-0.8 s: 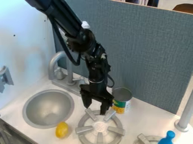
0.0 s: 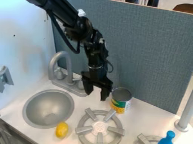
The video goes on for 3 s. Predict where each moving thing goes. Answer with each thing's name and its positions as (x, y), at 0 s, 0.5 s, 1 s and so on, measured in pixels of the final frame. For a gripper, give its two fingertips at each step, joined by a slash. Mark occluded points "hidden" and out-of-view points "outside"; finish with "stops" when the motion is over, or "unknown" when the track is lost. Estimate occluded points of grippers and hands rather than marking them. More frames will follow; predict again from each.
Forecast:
green and yellow corn can: (121, 100) (121, 100) (122, 101) (130, 104) (139, 107) stops
black robot gripper: (89, 94)/(103, 100) (87, 84)/(102, 91) (93, 88)/(106, 94) (101, 97)/(114, 104) (115, 104)/(128, 113) (112, 99)/(126, 107) (111, 95)/(125, 103)

